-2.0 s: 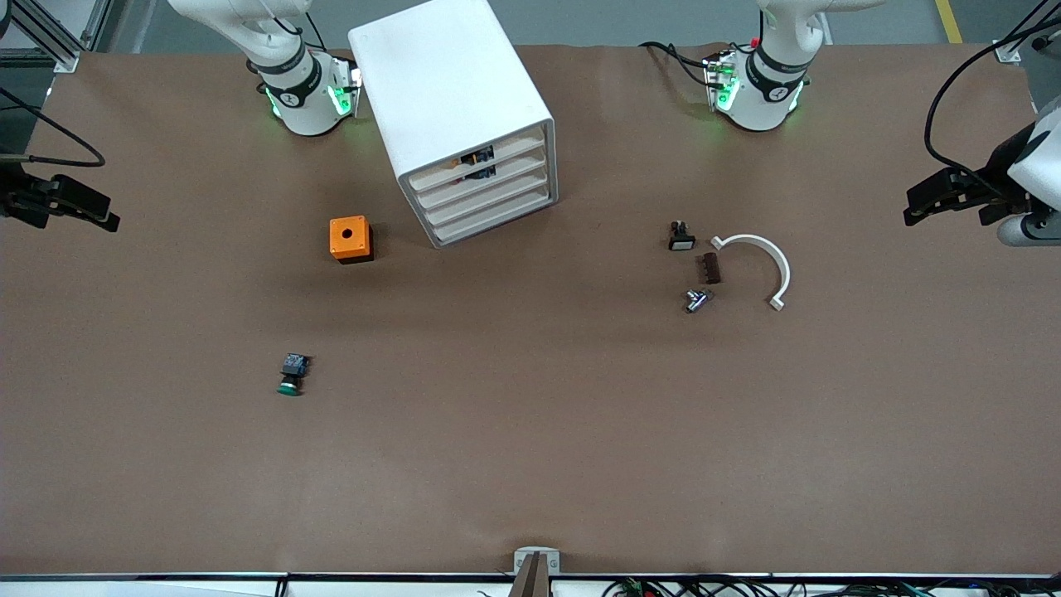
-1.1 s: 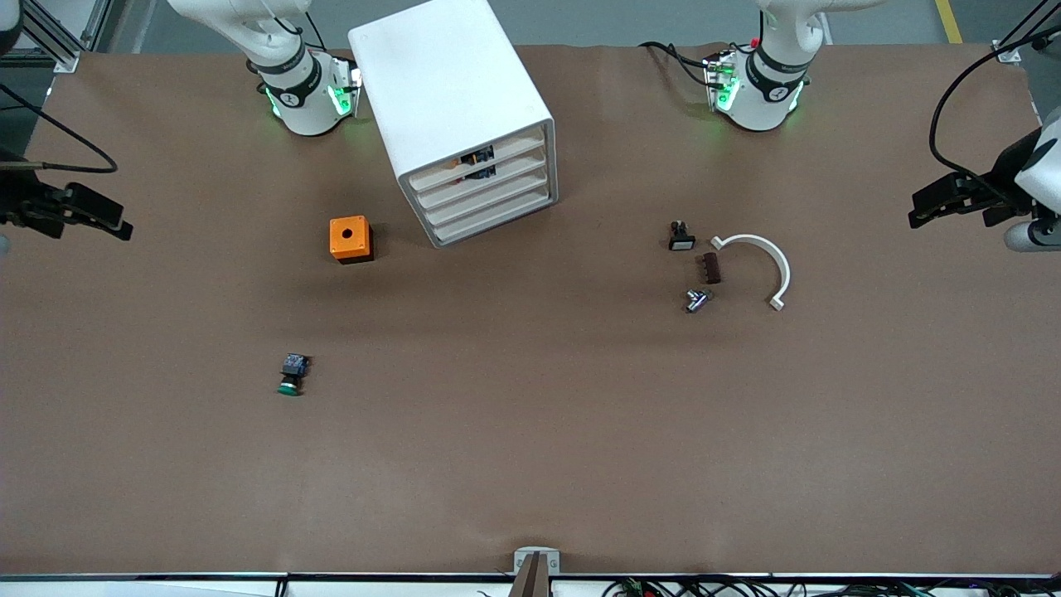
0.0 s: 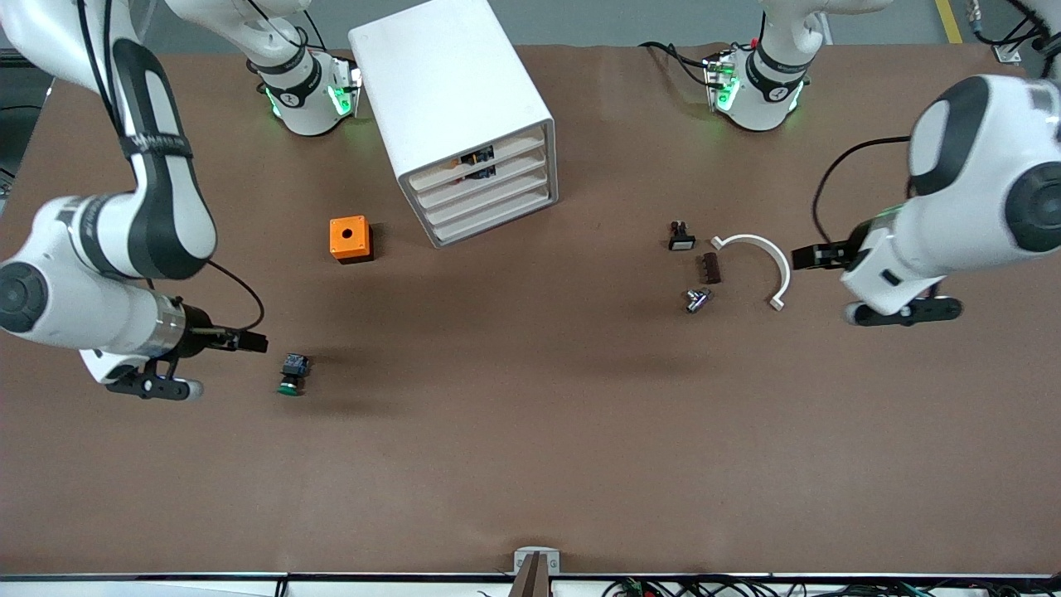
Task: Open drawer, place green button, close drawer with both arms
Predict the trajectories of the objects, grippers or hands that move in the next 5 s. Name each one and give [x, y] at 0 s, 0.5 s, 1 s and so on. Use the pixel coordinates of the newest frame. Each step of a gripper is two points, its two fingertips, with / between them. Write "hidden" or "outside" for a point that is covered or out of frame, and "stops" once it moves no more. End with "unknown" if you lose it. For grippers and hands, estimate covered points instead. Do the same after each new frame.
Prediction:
green push button: [293, 375] [293, 375] [293, 375] [293, 375] [295, 373] [297, 372] [298, 370] [309, 359] [327, 346] [351, 319] [390, 288]
robot's left gripper: [797, 264]/[856, 258] [685, 281]/[730, 252] [629, 300]/[652, 257] [591, 297]/[598, 256] [566, 274]/[568, 238] [540, 245]/[543, 213] [528, 222]/[530, 203] [521, 199]/[522, 184] [518, 185]/[518, 177] stops
robot's right gripper: [215, 342]/[263, 347] [246, 366]/[288, 374] [262, 361]/[301, 370] [268, 361]/[304, 371] [282, 365]/[297, 370] [280, 369]/[296, 374] [290, 360]/[306, 365] [297, 347]/[314, 352] [321, 331]/[338, 339] [346, 302]/[363, 314] [386, 269]/[402, 285]

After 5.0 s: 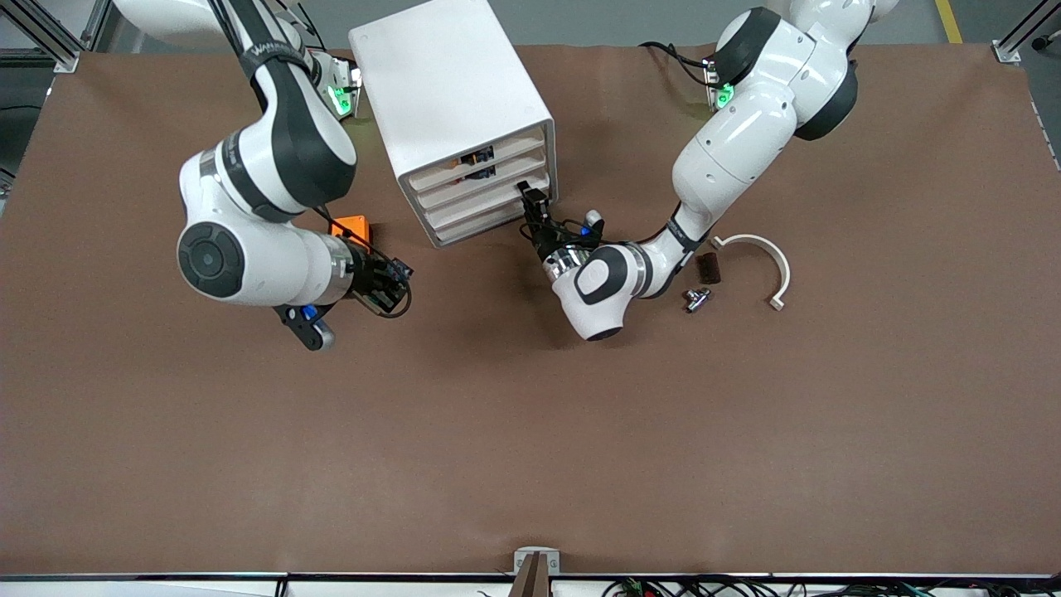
green push button: [393, 285] [409, 259] [438, 257] [475, 247] [496, 243] [503, 245] [507, 252] stops
white drawer: [471, 156] [480, 178] [491, 199] [497, 214] stops
robot's left gripper: [519, 186]/[519, 182] [532, 211]/[532, 208] [543, 230]/[543, 227] [551, 243]/[551, 238] [550, 255]/[555, 235] [556, 283]/[572, 248] [567, 300]/[594, 263] [561, 320]/[595, 290] [567, 334]/[605, 308] [563, 338]/[601, 313] [537, 319]/[574, 294]
robot's right gripper: [387, 266]/[403, 282] [404, 232]/[416, 252] [447, 236]/[456, 256] [478, 234]/[486, 253] [504, 229]/[510, 246] [507, 233]/[513, 249] [511, 240]/[516, 257] [493, 241]/[505, 282] [400, 269]/[432, 304] [299, 295]/[345, 314] [192, 310]/[245, 315]

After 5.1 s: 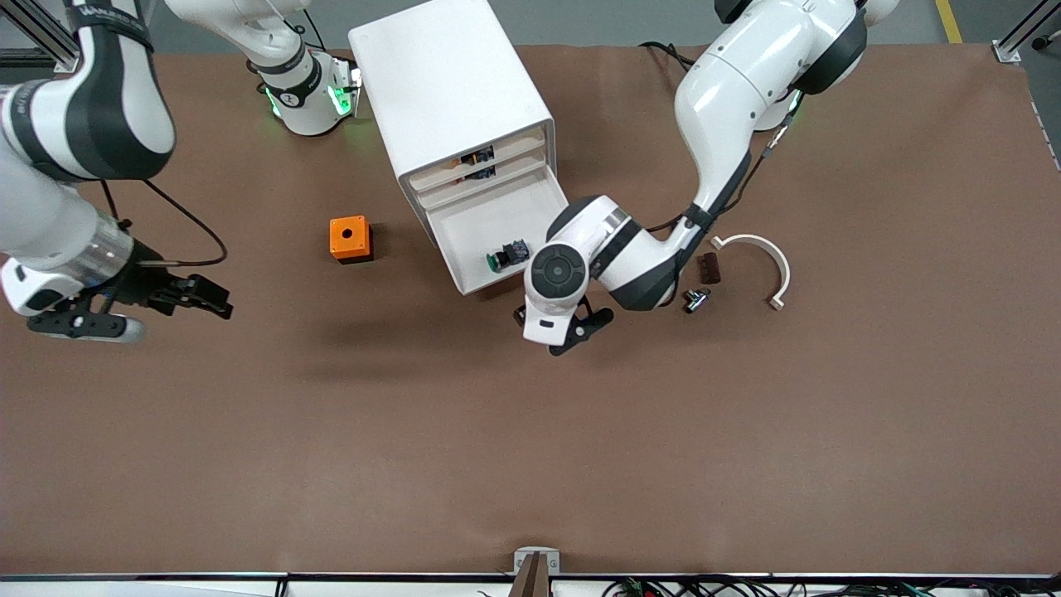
green push button: [507, 255] [507, 255] hidden hidden hidden [477, 196] stops
white drawer: [497, 214] [497, 214] [486, 190] [477, 170] [469, 153] stops
robot's left gripper: [530, 312]/[568, 288] [513, 287]/[550, 265] [498, 262]/[535, 243] [484, 240]/[522, 223] [468, 220]/[507, 203] [466, 217]/[505, 202] [481, 249]/[519, 229] [540, 300]/[583, 278] [655, 284]/[707, 270] [737, 275]/[792, 267] [796, 246]/[856, 242]
robot's right gripper: [173, 310]/[226, 313] [104, 280]/[160, 281] [66, 240]/[125, 242] [27, 236]/[90, 238] [14, 222]/[80, 224] [32, 244]/[100, 246] [49, 244]/[117, 247] stops

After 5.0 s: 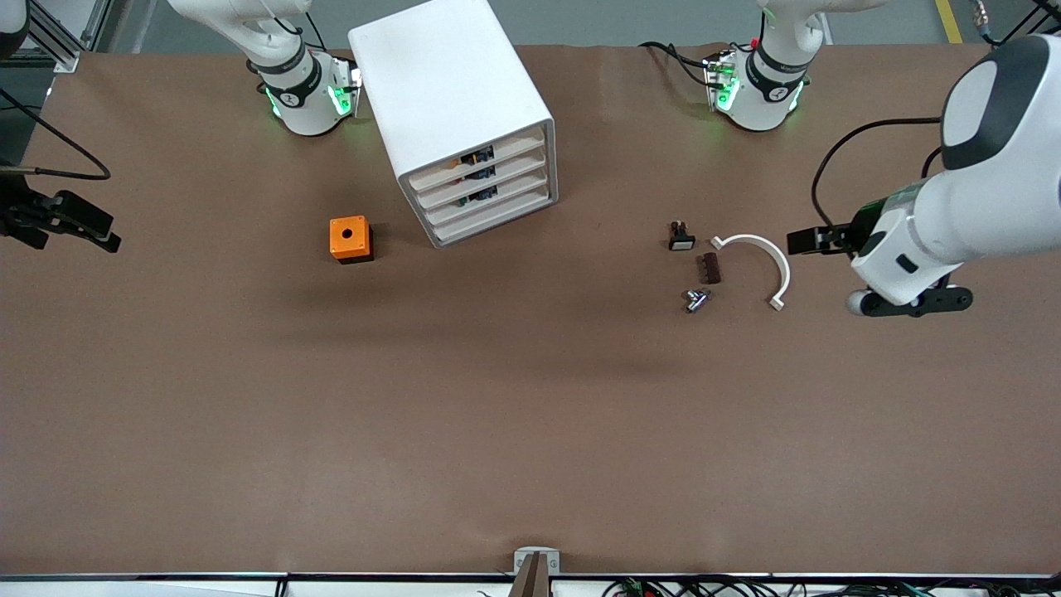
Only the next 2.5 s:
robot's left gripper: [791, 248]/[851, 244] [837, 227]/[897, 223] [865, 242]/[926, 240] [905, 253]/[971, 252] [906, 236]/[971, 235] [902, 230]/[969, 230]

